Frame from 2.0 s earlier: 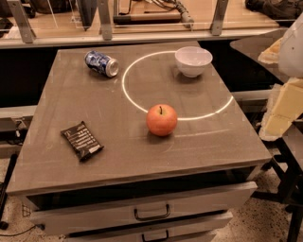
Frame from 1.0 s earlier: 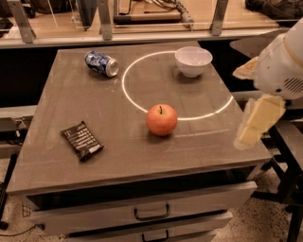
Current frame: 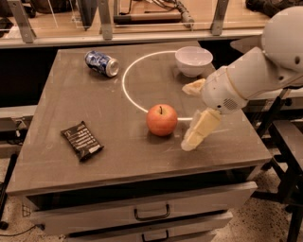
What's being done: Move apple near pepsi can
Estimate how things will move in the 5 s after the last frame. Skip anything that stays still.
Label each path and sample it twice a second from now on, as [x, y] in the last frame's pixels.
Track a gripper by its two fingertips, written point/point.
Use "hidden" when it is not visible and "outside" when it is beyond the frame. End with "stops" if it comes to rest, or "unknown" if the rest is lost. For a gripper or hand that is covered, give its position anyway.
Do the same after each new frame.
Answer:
red apple: [161, 120] [161, 119] [160, 118] [166, 110] [172, 103] [167, 102] [156, 96] [132, 72] [121, 63] [118, 64] [119, 69]
robot gripper: [186, 147]/[184, 89] [173, 144]/[172, 94] [162, 135]/[165, 105] [167, 126]/[170, 97] [173, 120]/[177, 90] [168, 119]/[171, 89] [157, 112]/[160, 84] [134, 87]/[137, 60] [122, 77]/[126, 53] [116, 77]/[123, 55] [116, 81]/[123, 60]

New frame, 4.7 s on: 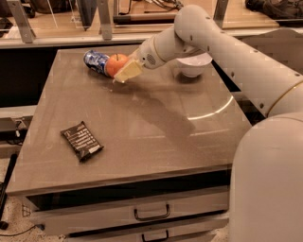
red apple: [118, 66] [119, 70] [124, 70] [135, 71] [150, 74] [158, 76] [155, 79] [151, 81] [145, 74] [134, 63] [123, 57]
robot gripper: [116, 79]/[123, 57] [116, 82]/[123, 61] [120, 81]/[128, 60] [127, 81]/[141, 53] [134, 86]/[152, 50] [139, 91]/[156, 55] [138, 95]/[153, 62] [135, 93]/[145, 66] [129, 81]/[136, 60] [119, 67]/[125, 49] [108, 60]/[115, 43]

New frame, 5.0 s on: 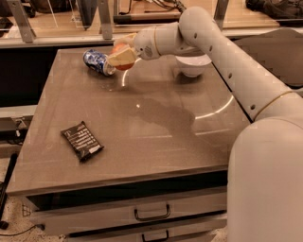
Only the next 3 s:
red apple: [123, 57] [121, 64] [119, 70] stops
robot gripper: [108, 60]/[115, 43] [106, 67]/[112, 50] [104, 72]/[111, 57] [105, 73]/[114, 55] [106, 77]/[120, 51] [119, 75]/[139, 41] [154, 60]/[177, 18]

